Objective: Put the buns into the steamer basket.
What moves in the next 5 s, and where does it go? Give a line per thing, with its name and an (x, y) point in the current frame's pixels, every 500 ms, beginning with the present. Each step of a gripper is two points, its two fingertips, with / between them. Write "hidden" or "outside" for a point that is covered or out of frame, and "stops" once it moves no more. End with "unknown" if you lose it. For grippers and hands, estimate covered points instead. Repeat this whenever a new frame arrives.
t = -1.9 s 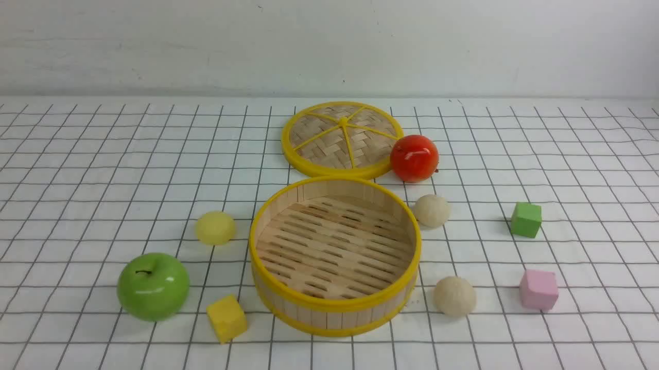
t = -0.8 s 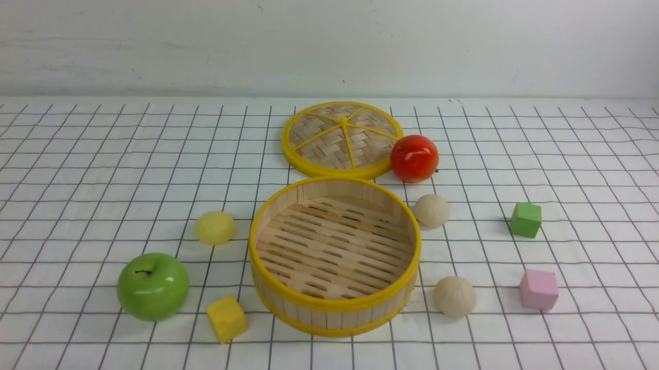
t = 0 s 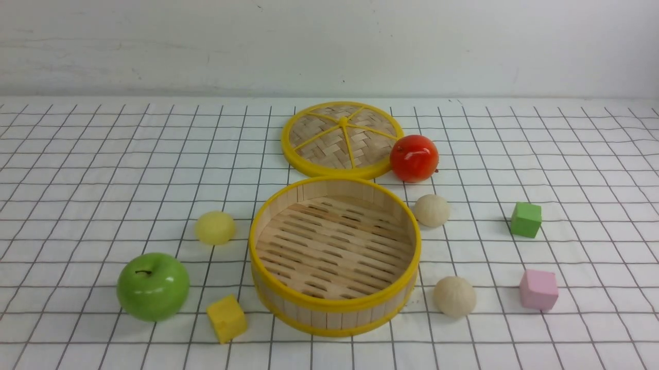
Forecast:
yellow bun: (215, 228) (215, 228) (215, 228) (215, 228) (215, 228) (216, 232) (242, 221) (275, 206) (303, 243) (314, 240) (310, 240)
robot's left gripper: outside outside (87, 220)/(110, 211) (190, 204)/(210, 203) (222, 191)/(240, 191) (225, 211)/(241, 211) (222, 203)/(223, 203) (264, 163)/(264, 163) (311, 217)/(315, 217) (267, 197)/(303, 192) (52, 58)/(109, 43)

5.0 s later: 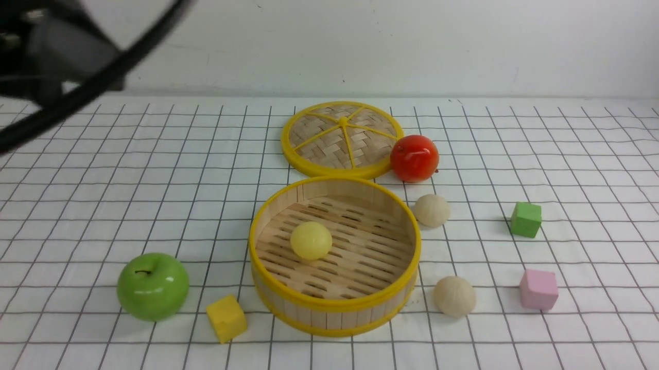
robot's left gripper: (52, 58)/(109, 43) outside outside outside outside outside stops

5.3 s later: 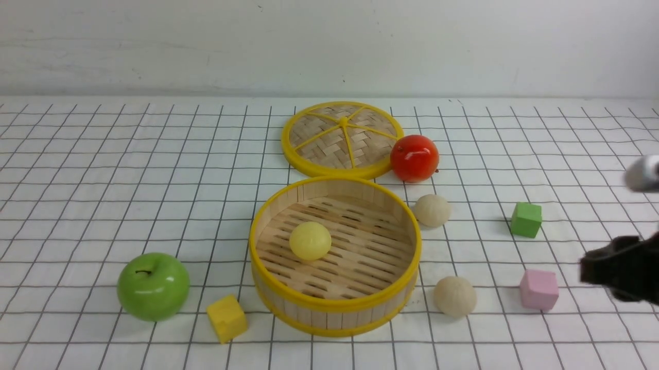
white bun: (454, 296) (454, 296) (454, 297) (458, 294) (441, 262) (394, 233) (369, 253) stops
white bun: (431, 211) (431, 211) (431, 211) (431, 211) (431, 211) (431, 211) hidden hidden hidden (431, 211) (413, 174)
robot's right gripper: (598, 257)/(623, 257) (468, 271)/(487, 266) (447, 283)/(466, 279) (452, 290)/(457, 289) (459, 244)/(461, 244) (381, 225)/(383, 224) (364, 229)/(389, 224) (420, 178)/(450, 179) (428, 190)/(447, 191) (432, 200)/(439, 201) (433, 161)/(434, 162)

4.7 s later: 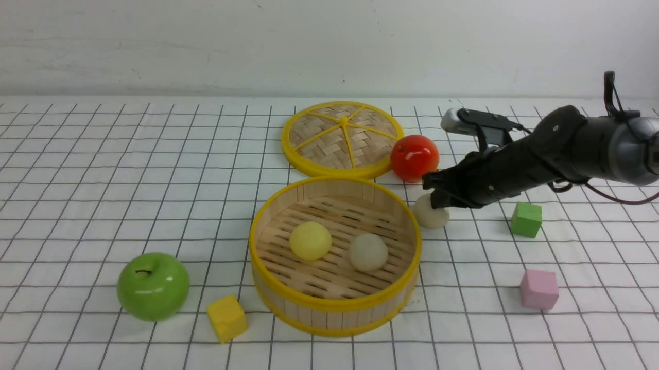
white bun: (431, 211) (401, 150) (364, 211) stops
robot's right gripper: (434, 201)/(436, 201) (406, 137)/(407, 137) (363, 196)/(370, 196) (356, 165)/(386, 159) (535, 116)/(542, 115) outside outside outside outside outside outside

